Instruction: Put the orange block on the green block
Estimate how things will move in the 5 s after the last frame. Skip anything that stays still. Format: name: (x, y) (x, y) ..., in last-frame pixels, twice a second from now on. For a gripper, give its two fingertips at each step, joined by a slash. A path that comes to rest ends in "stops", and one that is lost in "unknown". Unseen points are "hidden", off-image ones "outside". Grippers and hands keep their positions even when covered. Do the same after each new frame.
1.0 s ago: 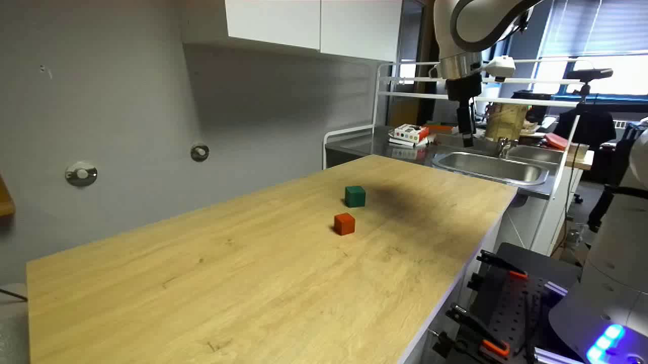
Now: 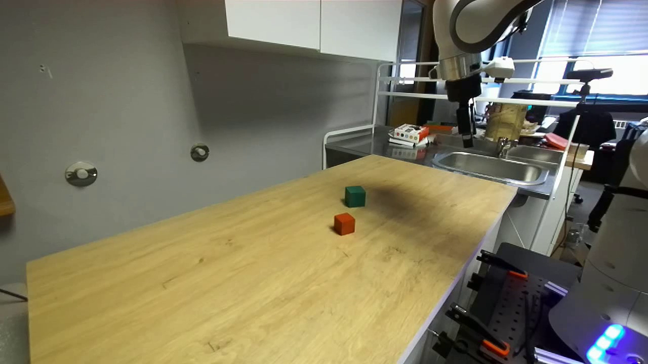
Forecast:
orange block: (344, 223) (344, 223) (344, 223) (344, 223) (344, 223) (341, 223) (339, 226) (341, 223) (345, 219) (344, 186) (358, 163)
gripper: (472, 134)/(469, 146) (455, 137)/(450, 149) (416, 150)/(406, 162) (386, 172)/(369, 183) (362, 193)/(345, 205) (356, 211)/(337, 223) (346, 214)/(326, 226) (348, 222)/(338, 228) (350, 218)/(340, 224) (346, 186)/(337, 191) (359, 161)/(350, 165)

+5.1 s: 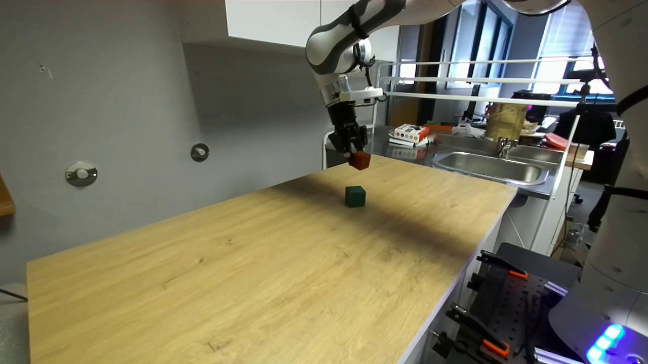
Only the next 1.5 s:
orange block: (359, 160) (359, 166) (358, 173) (357, 177)
gripper: (362, 160)/(353, 163) (370, 157)/(361, 160) (364, 169)/(356, 172) (359, 181)/(350, 184)

